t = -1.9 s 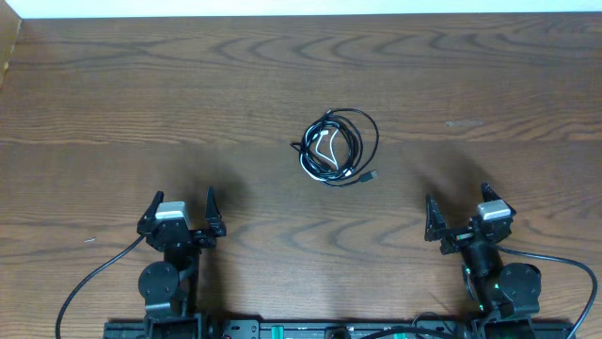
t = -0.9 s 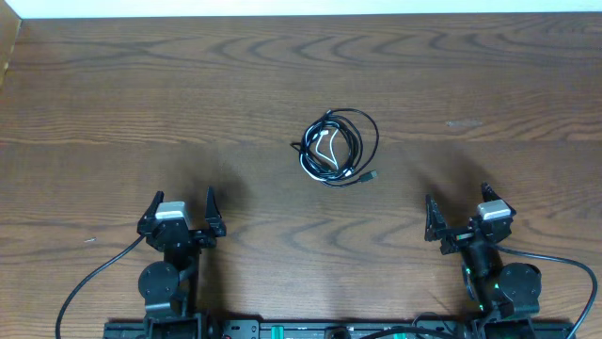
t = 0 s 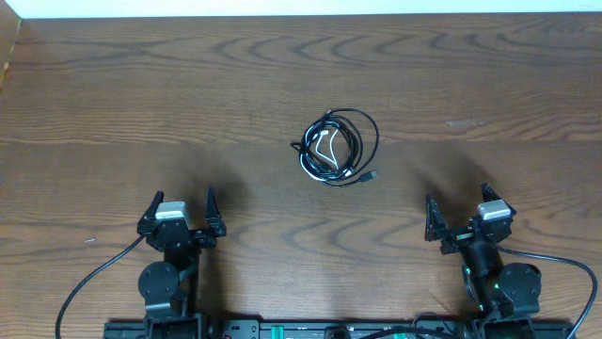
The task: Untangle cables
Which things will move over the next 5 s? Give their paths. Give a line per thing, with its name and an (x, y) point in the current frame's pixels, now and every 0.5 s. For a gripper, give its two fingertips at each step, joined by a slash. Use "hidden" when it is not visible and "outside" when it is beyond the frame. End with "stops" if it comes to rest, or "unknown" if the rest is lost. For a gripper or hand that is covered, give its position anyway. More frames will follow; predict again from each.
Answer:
robot's left gripper: (164, 193)/(210, 190) (164, 193)/(210, 190) (163, 194)/(209, 190) (154, 183)/(205, 181) (166, 152)/(216, 157) (190, 132)/(238, 143) (215, 105)/(261, 116) (230, 95)/(272, 102) (260, 117)/(290, 112) (281, 147)/(304, 136) (287, 150)/(299, 143)
robot's right gripper: (428, 196)/(478, 185) (429, 195)/(479, 185) (427, 195)/(478, 181) (430, 192)/(483, 178) (431, 186)/(486, 169) (421, 153)/(470, 131) (425, 108)/(460, 88) (418, 101)/(448, 90) (425, 103)/(452, 99) (434, 104)/(462, 106) (428, 106)/(457, 108)

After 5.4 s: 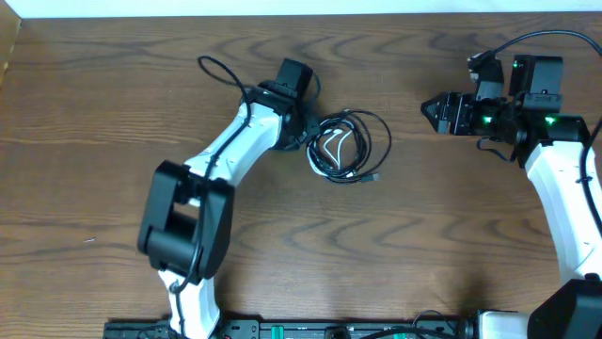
black cable: (344, 146) (350, 128) (356, 110) (356, 100) (332, 119) (324, 119) (323, 111) (325, 109) (357, 113) (376, 134) (373, 164)
white cable: (332, 153) (342, 144) (353, 136) (358, 134) (339, 155) (329, 154) (325, 143) (325, 139) (364, 153) (387, 177) (382, 199)
robot's left gripper: (305, 134)/(306, 133) (341, 58)/(342, 58) (348, 37)/(350, 37) outside outside outside outside outside outside (239, 75)/(255, 71) (292, 105)/(323, 118)
robot's right gripper: (422, 107)/(452, 108) (396, 96)/(422, 94) (383, 101)/(409, 99) (389, 99)/(417, 99) (355, 109)/(376, 105) (325, 136)/(341, 125) (320, 107)/(331, 104) (312, 102)/(318, 99) (357, 125)/(357, 125) (399, 138)/(399, 138) (383, 157)/(383, 157)

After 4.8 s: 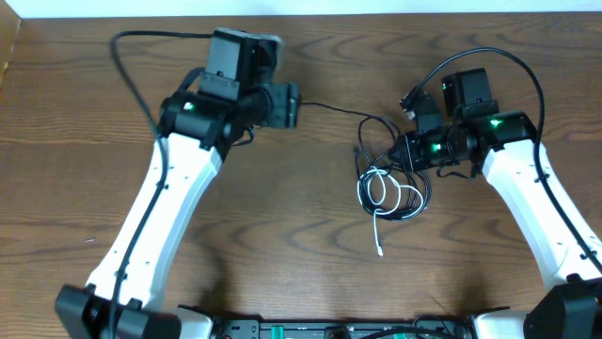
black cable: (376, 162) (369, 167) (366, 159) (363, 145) (357, 114) (367, 119) (376, 124) (380, 126) stops
white cable: (387, 199) (374, 200) (371, 191) (368, 178) (367, 139) (377, 141) (387, 142) (391, 144) stops
robot's left gripper: (265, 94)/(300, 100) (313, 116)/(338, 131) (343, 111)/(364, 128) (350, 115)/(352, 116) (313, 89)/(314, 89) (286, 39)/(288, 40) (287, 47)/(288, 47) (322, 81)/(339, 85) (375, 91)/(394, 101) (410, 116)/(431, 130) (404, 110)/(421, 121)
robot's right gripper: (390, 155)/(390, 155) (375, 160)/(375, 160) (372, 160)/(372, 160) (374, 157)/(374, 157) (421, 134)/(421, 134) (433, 143)/(439, 145) (415, 139)/(432, 143) (454, 110)/(481, 119) (479, 108)/(509, 121) (477, 116)/(506, 128) (476, 120)/(505, 131)

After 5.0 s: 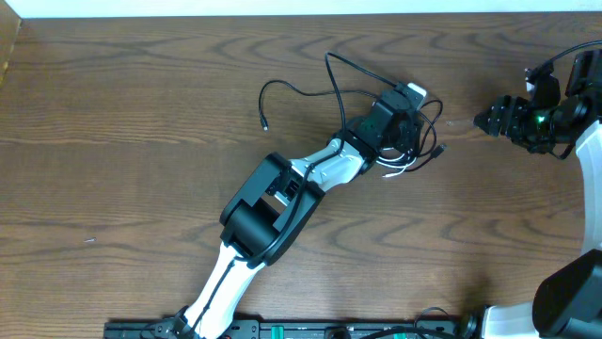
black cable: (382, 126) (379, 126) (350, 115) (329, 110) (327, 115) (318, 115) (319, 110) (337, 106) (346, 103) (341, 101) (332, 99)
white cable: (391, 146) (389, 147) (361, 138) (326, 136) (324, 141) (317, 139) (319, 135) (344, 132) (373, 137) (391, 142) (399, 143)
robot's left gripper: (404, 110)/(421, 121) (399, 126)/(400, 127) (372, 66)/(374, 67) (335, 22)/(338, 23) (336, 37)/(338, 38) (318, 42)/(320, 42) (318, 42)/(320, 42) (319, 43)/(321, 43) (281, 28)/(283, 28) (189, 14)/(191, 14) (154, 2)/(157, 2)
robot's right gripper: (476, 120)/(505, 131) (476, 118)/(505, 130) (451, 105)/(480, 113) (422, 98)/(450, 101) (363, 86)/(383, 77) (349, 79)/(367, 70) (313, 92)/(332, 80) (322, 89)/(346, 86) (378, 97)/(404, 102) (389, 113)/(414, 121) (397, 115)/(423, 122)

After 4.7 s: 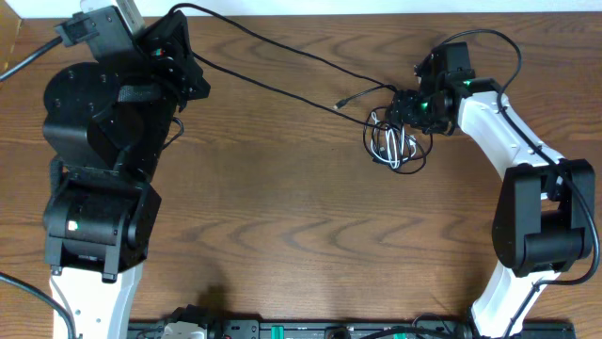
black cable: (333, 100) (331, 98) (335, 96) (339, 97) (342, 105) (345, 113) (343, 113) (311, 122) (301, 124) (301, 111) (318, 95)
white cable: (391, 143) (404, 142) (414, 143) (422, 144) (418, 145) (413, 146) (405, 145) (359, 156) (342, 164) (350, 149) (395, 129)
robot's left gripper: (177, 16)/(179, 16) (132, 7)/(134, 6) (114, 1)/(117, 1) (109, 2)/(111, 1) outside (188, 16)/(190, 16) outside outside outside outside outside
robot's right gripper: (388, 114)/(414, 120) (403, 113)/(432, 122) (411, 115)/(440, 123) (422, 116)/(455, 120) (429, 104)/(458, 110) (415, 97)/(443, 105) (402, 104)/(434, 107) (386, 119)/(412, 106) (358, 153)/(374, 126) (365, 152)/(366, 151) (441, 121)/(441, 121)

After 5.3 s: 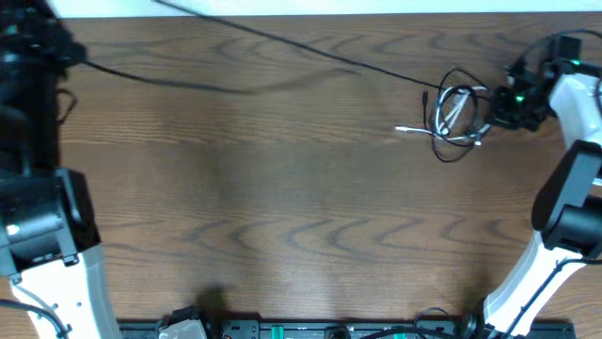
black cable: (344, 85) (344, 92) (302, 102) (291, 107) (287, 111) (281, 114) (273, 115) (265, 117) (248, 119) (265, 113) (278, 119)
white cable: (451, 119) (451, 119) (405, 130) (393, 132) (388, 131) (387, 131) (387, 132) (387, 133) (386, 133) (383, 135) (383, 126)
robot's left gripper: outside outside outside outside outside outside outside outside outside outside (91, 38)/(92, 37)
robot's right gripper: (489, 120)/(489, 120) (488, 124)/(488, 124) (431, 128)/(432, 128) (410, 128)/(440, 129) (393, 86)/(428, 77) (335, 109)/(359, 82) (320, 139)/(336, 113) (310, 144)/(324, 118) (306, 142)/(315, 122) (313, 131)/(313, 131) (322, 42)/(322, 42)

